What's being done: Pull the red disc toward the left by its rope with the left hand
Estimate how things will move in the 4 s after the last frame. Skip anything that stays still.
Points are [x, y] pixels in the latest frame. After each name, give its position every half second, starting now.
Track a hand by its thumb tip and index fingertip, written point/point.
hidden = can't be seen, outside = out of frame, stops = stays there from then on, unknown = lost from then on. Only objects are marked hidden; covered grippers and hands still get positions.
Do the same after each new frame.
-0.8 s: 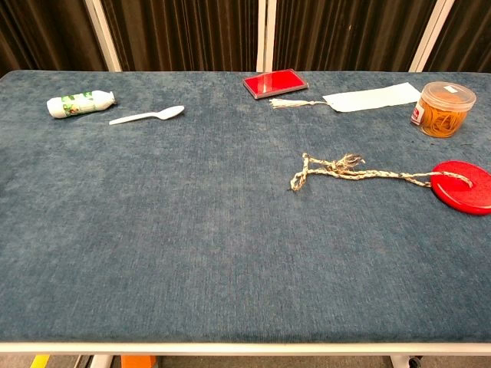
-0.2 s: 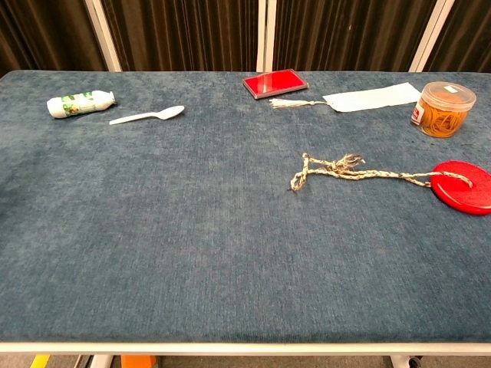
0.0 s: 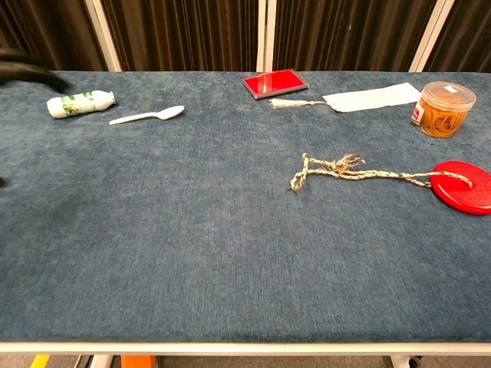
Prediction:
red disc: [466, 187] [466, 187] [466, 187] [466, 187] [455, 186] [364, 179] [185, 166] [95, 163] [79, 163]
braided beige rope: [362, 173] [362, 173] [362, 173] [359, 173] [341, 170] [251, 146] [91, 130] [28, 140] [24, 143]
white robot hand with black fingers: [4, 182]/[68, 88] [151, 192]/[227, 124] [244, 204]/[326, 155] [247, 208]/[323, 168] [232, 186]/[283, 155] [155, 137]/[170, 111] [51, 97]/[54, 67] outside [2, 107]/[34, 77]

